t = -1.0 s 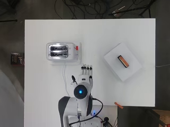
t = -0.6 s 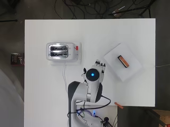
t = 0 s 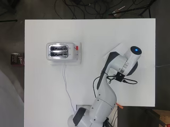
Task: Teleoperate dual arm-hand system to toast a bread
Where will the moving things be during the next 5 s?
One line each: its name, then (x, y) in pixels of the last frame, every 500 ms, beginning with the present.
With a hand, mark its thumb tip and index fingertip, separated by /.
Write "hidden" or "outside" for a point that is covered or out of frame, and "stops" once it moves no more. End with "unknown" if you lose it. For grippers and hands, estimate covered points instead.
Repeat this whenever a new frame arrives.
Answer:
five-fingered robot hand: (121, 63)/(126, 58) (121, 63)/(125, 59) (121, 63)/(125, 59) (102, 53)/(104, 48) (82, 42)/(83, 37) (58, 50)/(59, 45) (57, 50)/(58, 45) (58, 51)/(58, 46) (53, 48)/(53, 42) (54, 52)/(55, 47) (56, 50)/(57, 44)

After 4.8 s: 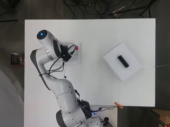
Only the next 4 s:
five-fingered robot hand: (55, 50)/(56, 45) (58, 49)/(58, 43) (56, 49)/(57, 40) (65, 46)/(73, 31) (79, 51)/(84, 35) (79, 50)/(85, 34) (80, 54)/(81, 48) (74, 53)/(79, 41) (70, 52)/(77, 36)

